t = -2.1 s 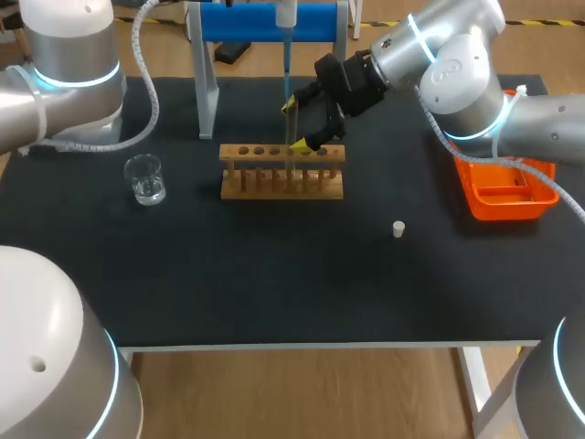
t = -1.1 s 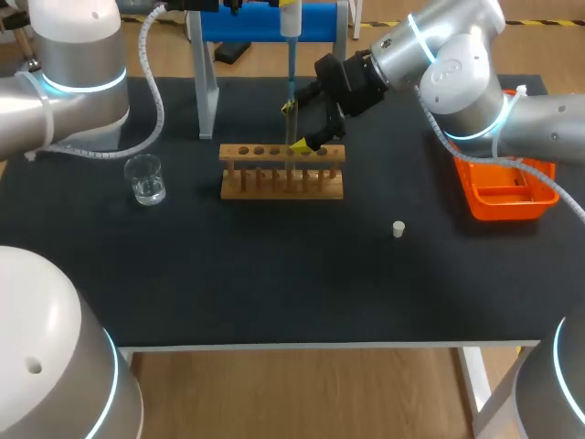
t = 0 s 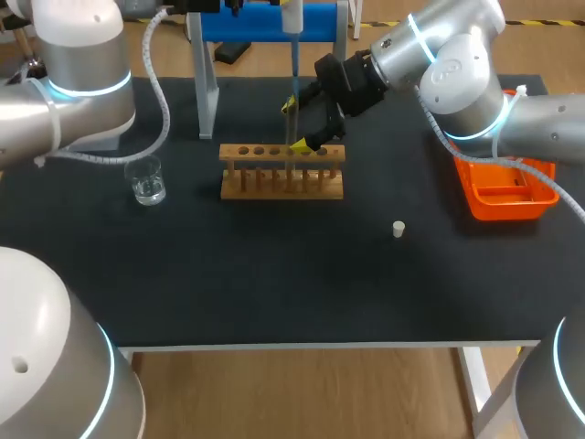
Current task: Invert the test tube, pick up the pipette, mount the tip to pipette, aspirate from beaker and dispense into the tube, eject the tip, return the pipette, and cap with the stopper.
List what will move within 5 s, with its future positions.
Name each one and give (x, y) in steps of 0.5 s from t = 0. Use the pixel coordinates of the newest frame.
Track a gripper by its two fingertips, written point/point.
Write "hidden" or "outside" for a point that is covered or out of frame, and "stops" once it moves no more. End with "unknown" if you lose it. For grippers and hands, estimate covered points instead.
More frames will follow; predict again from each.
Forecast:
white pipette with blue tip: (293, 25) (289, 28) (289, 25) (291, 30) (294, 34) (294, 37) (295, 39) stops
robot's left gripper: outside outside outside outside outside/(307, 8) (305, 2)/(306, 11) (305, 7)/(306, 15) (305, 10)/(306, 18) stops

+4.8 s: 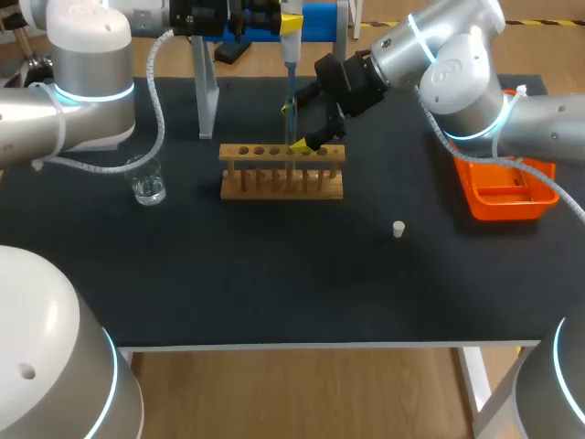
robot's right gripper: (290, 150)/(282, 116) (293, 145)/(286, 112) (330, 122)/(327, 86) (364, 76)/(365, 33) (376, 75)/(376, 32) (358, 18)/outside outside outside outside outside outside

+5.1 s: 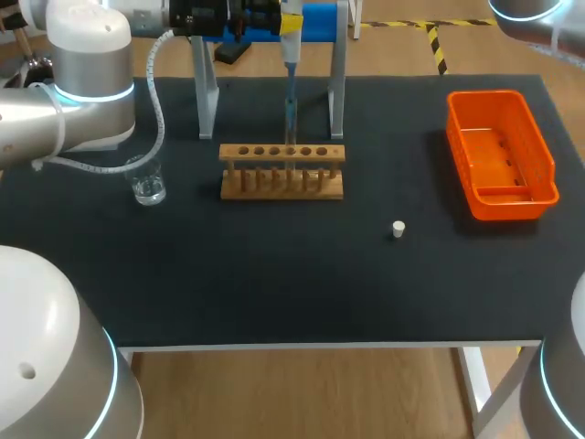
robot's right gripper: outside outside outside outside outside outside (360, 59)/(360, 23) (360, 61)/(360, 24) (366, 102)/(365, 67) (354, 146)/(348, 112) (316, 142)/(309, 110)

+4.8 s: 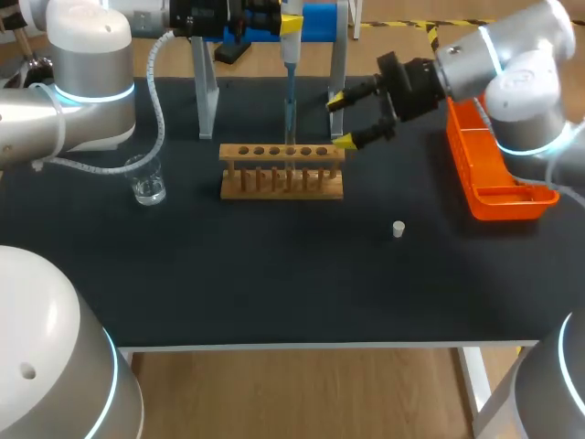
white pipette with blue tip: (291, 41) (291, 41) (291, 41) (291, 41) (291, 41) (291, 40) (292, 39) (292, 33) (292, 27) (297, 24) (294, 18)
robot's left gripper: (301, 11)/(303, 19) (301, 11)/(303, 19) (301, 11)/(303, 19) (301, 11)/(303, 19) (301, 11)/(303, 19) (301, 11)/(303, 19) (302, 9)/(303, 17) outside/(306, 6) outside outside outside
robot's right gripper: (331, 144)/(324, 112) (302, 147)/(295, 116) (290, 149)/(286, 117) (283, 151)/(280, 117) stops

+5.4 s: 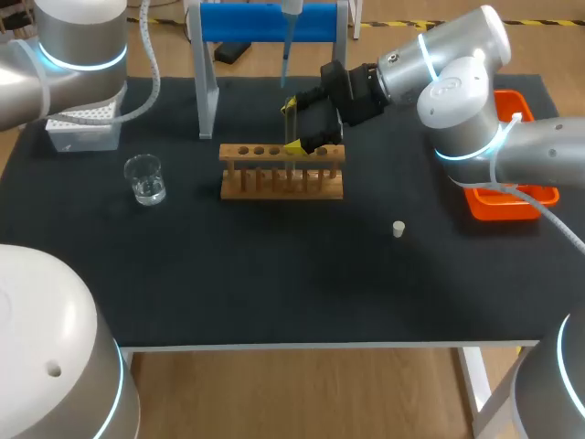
white pipette with blue tip: (291, 13) (252, 29) (260, 62) (267, 94) (274, 94) (281, 93) stops
robot's left gripper: outside outside (250, 50)/(254, 60) (276, 68)/(279, 79) (291, 65)/(294, 76) stops
robot's right gripper: (283, 149)/(280, 116) (283, 149)/(280, 116) (283, 149)/(280, 116) (283, 149)/(280, 116) (283, 149)/(280, 116) (283, 149)/(280, 116) (283, 149)/(280, 116) (312, 155)/(305, 118) (339, 149)/(333, 108) (344, 145)/(335, 100) (327, 133)/(314, 94)

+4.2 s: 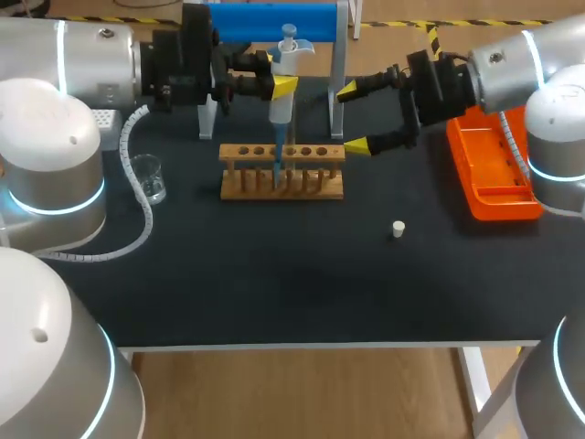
white pipette with blue tip: (283, 93) (283, 93) (283, 93) (283, 93) (283, 93) (283, 93) (283, 93) (283, 93) (282, 91) (303, 91) (346, 83)
robot's left gripper: (293, 68)/(297, 78) (293, 68)/(297, 78) (293, 68)/(297, 78) (293, 68)/(297, 78) (293, 68)/(297, 78) (293, 68)/(297, 78) (293, 68)/(297, 78) (293, 68)/(297, 78) (292, 65)/(296, 77) (289, 54)/(301, 93) (289, 54)/(302, 93)
robot's right gripper: (341, 146)/(334, 103) (341, 140)/(331, 96) (319, 127)/(307, 89) (293, 116)/(286, 78) (279, 114)/(274, 77) (270, 114)/(265, 76) (268, 114)/(263, 76) (265, 107)/(260, 80) (263, 101)/(261, 90) (277, 100)/(275, 90) (332, 97)/(329, 86)

